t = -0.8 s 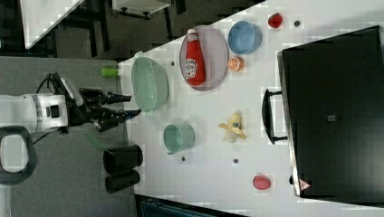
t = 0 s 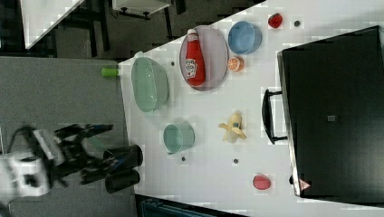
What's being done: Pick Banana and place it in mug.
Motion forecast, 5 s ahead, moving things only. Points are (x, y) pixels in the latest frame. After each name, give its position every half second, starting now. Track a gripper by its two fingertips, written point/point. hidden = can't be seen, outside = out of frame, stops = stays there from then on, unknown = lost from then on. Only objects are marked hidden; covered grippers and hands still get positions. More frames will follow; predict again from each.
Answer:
peeled toy banana: (233, 128) (233, 128) (232, 127) (232, 127) (232, 127) (234, 130) (208, 138) (172, 147) (144, 153) (135, 152) (138, 152)
black robot gripper: (113, 127)/(127, 156) (187, 128)/(204, 143) (205, 127)/(218, 136) (223, 126)/(232, 130) (242, 125)/(246, 123) (238, 127)/(243, 126) (210, 133)/(216, 132) (173, 141)/(179, 140) (145, 145)/(152, 145) (137, 144)/(142, 145) (140, 145)/(146, 146)

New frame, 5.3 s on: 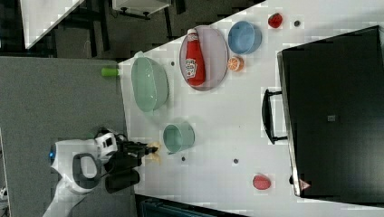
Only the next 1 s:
peeled toy banana: (150, 153) (161, 147) (173, 141)
black robot gripper: (152, 147)/(158, 149) (161, 142)/(167, 145) (154, 137)/(165, 144)

